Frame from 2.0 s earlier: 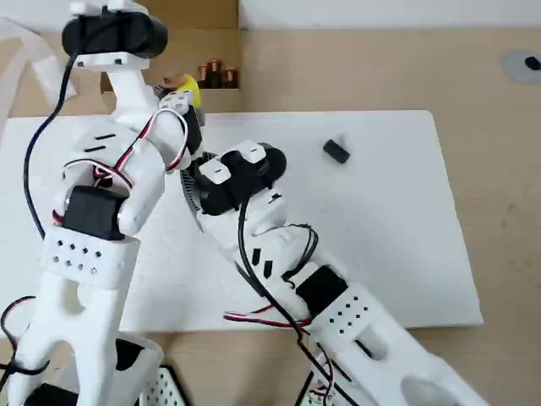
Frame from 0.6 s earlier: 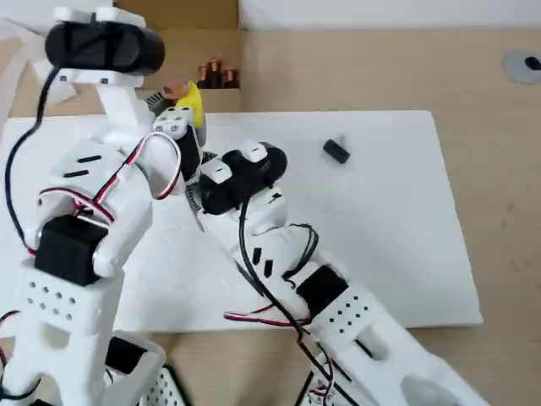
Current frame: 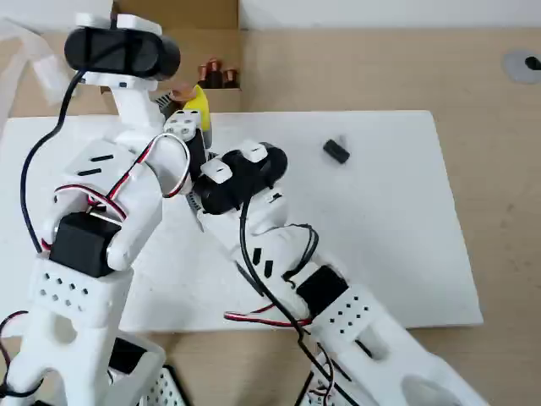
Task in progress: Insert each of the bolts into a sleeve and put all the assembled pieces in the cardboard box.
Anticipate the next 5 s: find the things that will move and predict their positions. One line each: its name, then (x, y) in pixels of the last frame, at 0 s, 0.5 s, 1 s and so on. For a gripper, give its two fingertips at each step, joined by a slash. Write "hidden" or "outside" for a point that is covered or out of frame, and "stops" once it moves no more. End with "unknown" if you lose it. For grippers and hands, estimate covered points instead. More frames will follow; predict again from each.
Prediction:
copper bolt: (187, 118) (187, 117) (182, 125) (183, 119) (175, 114) (183, 118) (186, 127) (196, 133) (194, 133) (170, 141) (183, 132)
black sleeve: hidden hidden hidden hidden (194, 167) hidden hidden hidden (193, 164) (190, 162) (194, 149)
left gripper: (183, 89)/(197, 85) (183, 84)/(197, 79) (178, 87)/(187, 85) (182, 83)/(191, 80) (167, 74)/(177, 70) (182, 76)/(192, 73) (182, 90)/(191, 89) (184, 101)/(222, 96) (128, 72)/(164, 57) (35, 51)/(72, 28) (10, 70)/(41, 41)
right gripper: (183, 169)/(203, 154) (183, 169)/(203, 154) (183, 169)/(203, 154) (183, 169)/(202, 154) (183, 168)/(200, 151) (186, 170)/(204, 156) (186, 170)/(204, 156) (186, 170)/(204, 156) (184, 171)/(203, 157) (181, 171)/(200, 155) (183, 155)/(203, 140)

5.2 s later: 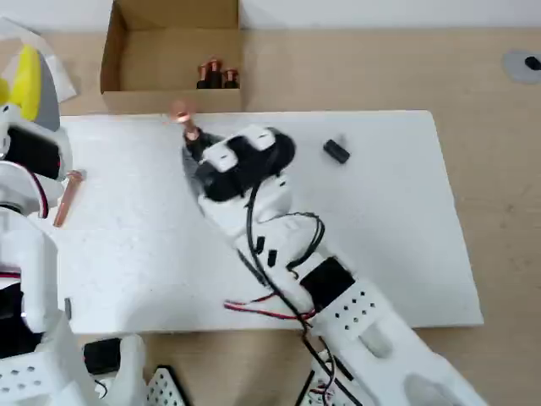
copper bolt: (188, 129) (197, 127) (192, 101) hidden hidden hidden hidden hidden hidden (221, 74) (221, 73)
black sleeve: (195, 143) (197, 135) (194, 111) hidden hidden hidden (219, 83) stops
assembled bolt and sleeve: (203, 78) (203, 78) (203, 78) hidden (197, 78) (179, 78) stops
assembled bolt and sleeve: (215, 74) (215, 74) (215, 74) hidden hidden (193, 74) stops
left gripper: (0, 78)/(29, 47) (0, 78)/(30, 47) (4, 82)/(37, 54) (34, 108)/(73, 92) (37, 122)/(79, 110) (28, 145)/(69, 135) (49, 184)/(91, 183) (50, 184)/(91, 181) (52, 183)/(90, 180) (52, 183)/(89, 179) (52, 180)/(84, 176)
right gripper: (183, 149)/(205, 134) (184, 133)/(206, 124) (181, 104)/(201, 95) (188, 37)/(206, 31) (207, 75)/(227, 69) (210, 73)/(247, 58) (234, 80)/(267, 68) (238, 80)/(271, 68) (242, 80)/(275, 68) (244, 79)/(277, 69) (245, 86)/(279, 75)

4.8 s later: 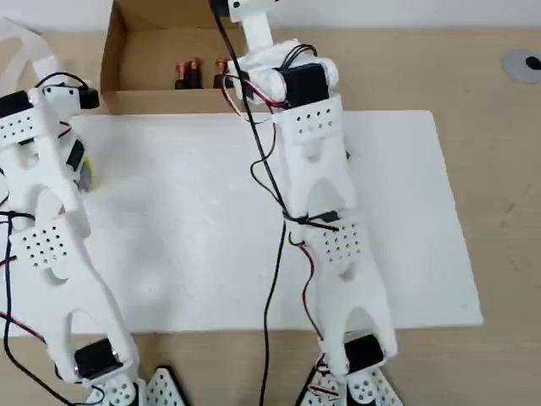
copper bolt: (68, 198) (61, 195) (57, 186) (65, 158) (68, 154) (71, 151) (68, 147) stops
left gripper: (52, 183)/(89, 178) (52, 176)/(76, 172) (54, 167)/(68, 164) (62, 152)/(76, 150) (66, 148)/(79, 146) (67, 146)/(82, 144) (65, 141)/(79, 140) stops
right gripper: (244, 79)/(277, 69) (246, 96)/(281, 85) (269, 102)/(304, 92) (308, 117)/(345, 107) (330, 161)/(371, 140) (324, 170)/(368, 140) (314, 167)/(361, 140) (306, 169)/(355, 141) (297, 171)/(349, 143) (288, 174)/(339, 145) (278, 180)/(323, 148)

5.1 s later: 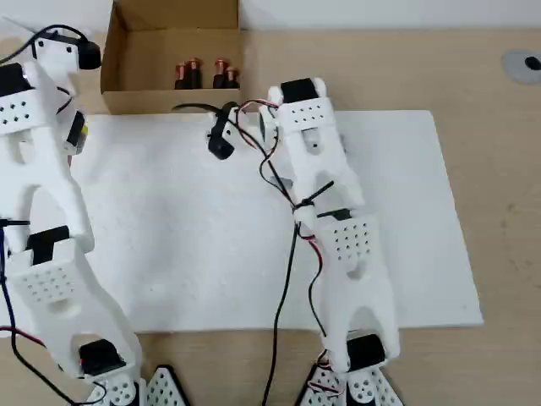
copper bolt: (68, 147) (68, 147) (66, 144) (46, 106) (64, 94) (119, 124) (149, 149) (180, 173) (188, 183) (196, 192) (196, 197)
black sleeve: hidden (308, 153) (308, 153) hidden hidden hidden hidden (200, 213) hidden hidden hidden
left gripper: (65, 141)/(79, 140) (65, 141)/(79, 140) (63, 138)/(78, 136) (36, 92)/(52, 88) (49, 80)/(64, 74) (103, 109)/(118, 104) (134, 139)/(149, 135) (164, 169)/(179, 166) (173, 179)/(188, 176) (182, 188)/(197, 187) (182, 192)/(199, 192)
right gripper: (276, 181)/(320, 149) (285, 172)/(312, 150) (286, 171)/(310, 150) (251, 120)/(269, 107) (236, 82)/(258, 70) (258, 199)/(282, 184) (223, 210)/(245, 194) (188, 222)/(209, 205) stops

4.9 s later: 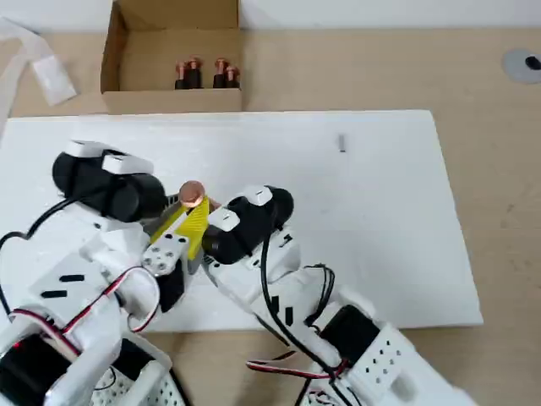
copper bolt: (204, 201) (178, 188) (193, 206) (185, 197) (178, 189) (178, 189) (186, 194) (192, 197) hidden hidden hidden
left gripper: (189, 195)/(205, 196) (165, 185)/(182, 183) (179, 197)/(197, 199) (171, 186)/(187, 187) (164, 178)/(180, 178) (164, 177)/(180, 177) (171, 180)/(187, 181) (183, 188)/(206, 191) (135, 189)/(165, 183) (73, 187)/(109, 169) (24, 186)/(65, 158)
right gripper: (188, 222)/(208, 205) (187, 222)/(208, 205) (188, 222)/(209, 205) (187, 223)/(208, 205) (187, 223)/(208, 205) (187, 223)/(208, 205) (190, 224)/(210, 205) (190, 224)/(211, 205) (189, 172)/(208, 157) (187, 106)/(205, 96) (189, 61)/(206, 54)

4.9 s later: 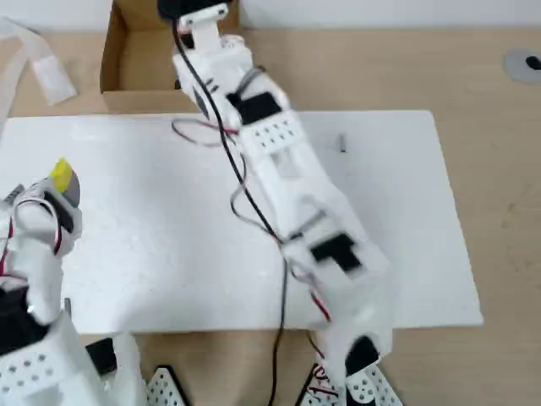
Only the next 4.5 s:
left gripper: (23, 185)/(63, 157) (30, 187)/(69, 161) (30, 189)/(69, 163) (44, 201)/(63, 200) (53, 228)/(66, 227) (77, 252)/(89, 249) (79, 254)/(90, 251) stops
right gripper: (186, 54)/(203, 47) (200, 86)/(216, 79) (199, 84)/(222, 74) (208, 90)/(234, 77) (249, 96)/(277, 85) (336, 162)/(364, 154) (337, 206)/(361, 200) (337, 250)/(359, 246) (340, 268)/(360, 265) (341, 269)/(362, 266)

